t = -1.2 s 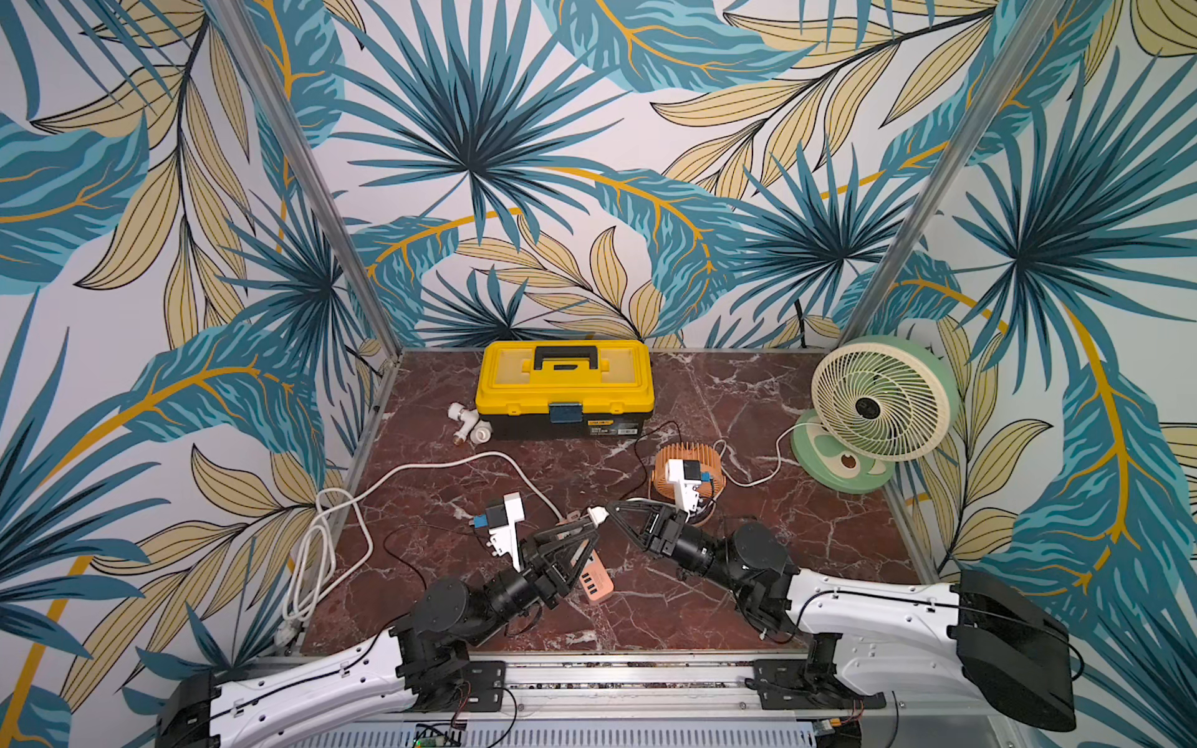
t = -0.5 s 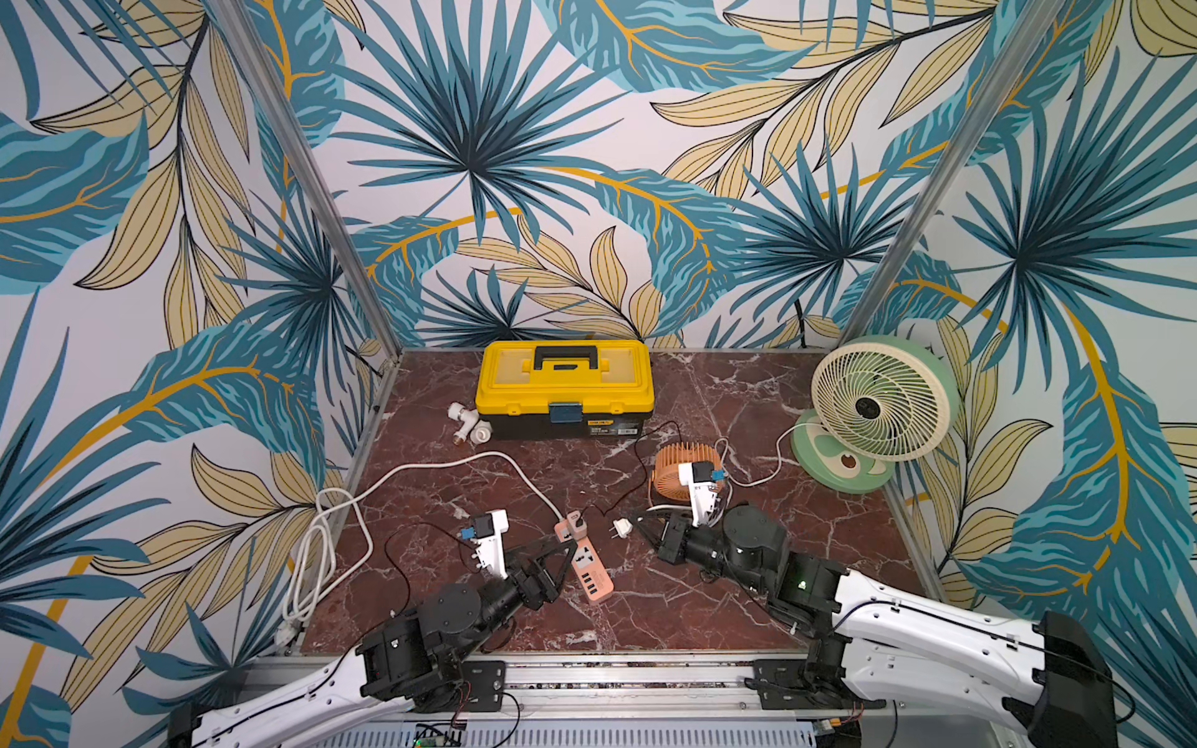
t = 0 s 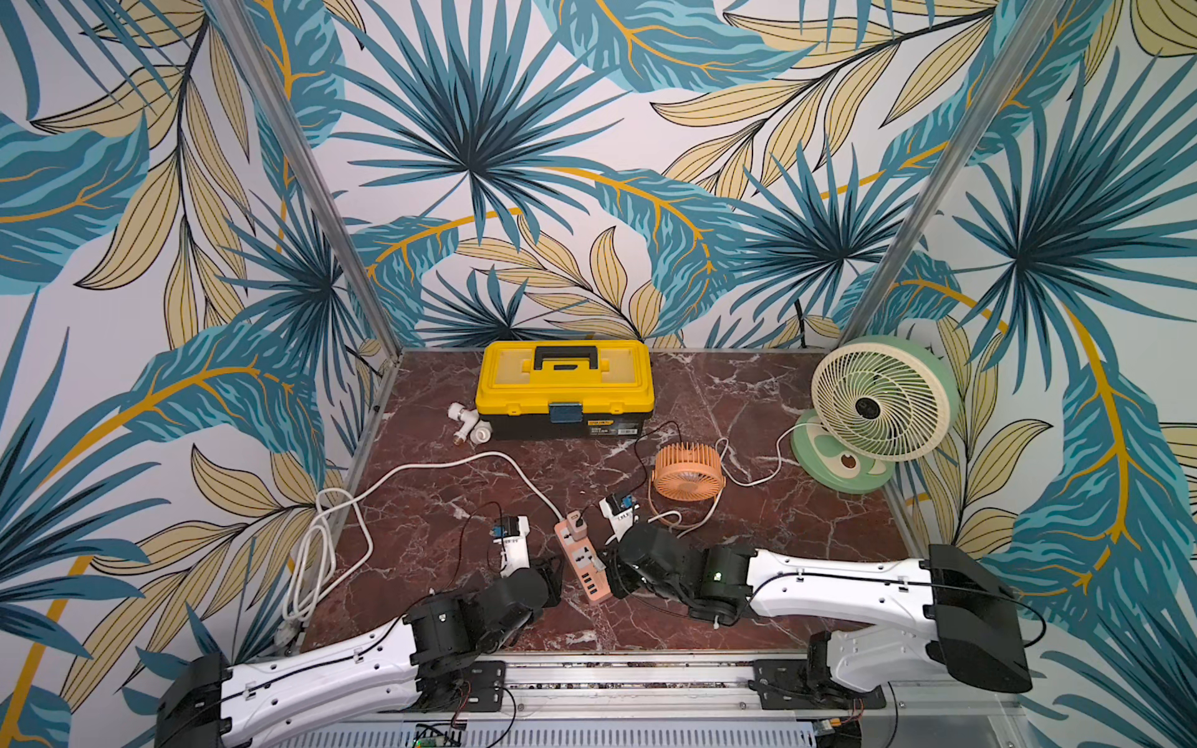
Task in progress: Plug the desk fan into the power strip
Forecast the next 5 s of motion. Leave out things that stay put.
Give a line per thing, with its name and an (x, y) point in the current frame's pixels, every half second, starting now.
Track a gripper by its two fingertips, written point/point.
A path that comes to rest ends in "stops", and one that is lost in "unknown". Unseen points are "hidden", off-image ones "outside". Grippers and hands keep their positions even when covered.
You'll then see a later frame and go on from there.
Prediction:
right gripper: (602, 563)/(612, 552) (589, 557)/(599, 546) (581, 558)/(593, 548) (580, 559)/(591, 548) (580, 559)/(591, 548) (582, 563)/(594, 551) (588, 574)/(601, 559) (598, 582)/(613, 567) (620, 583)/(632, 567) (628, 580)/(639, 565) (636, 573)/(646, 557)

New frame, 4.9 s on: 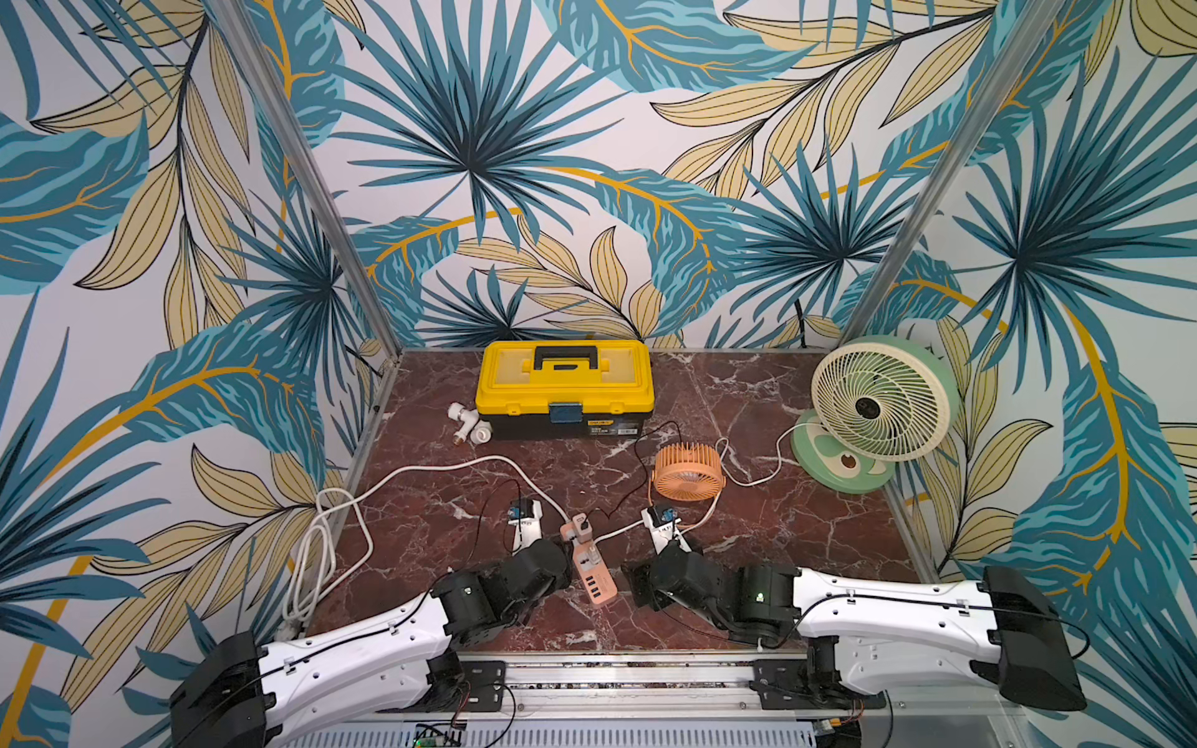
left gripper: (556, 539)/(574, 563) (554, 511)/(572, 524) (535, 511)/(552, 527) (531, 511)/(548, 527) (518, 503)/(541, 509) (458, 434)/(486, 438) (449, 449)/(477, 449) stops
right gripper: (630, 578)/(641, 563) (656, 552)/(664, 533) (679, 548)/(685, 529) (686, 544)/(694, 527) (711, 525)/(724, 507) (744, 467)/(767, 454) (761, 462)/(785, 458) stops

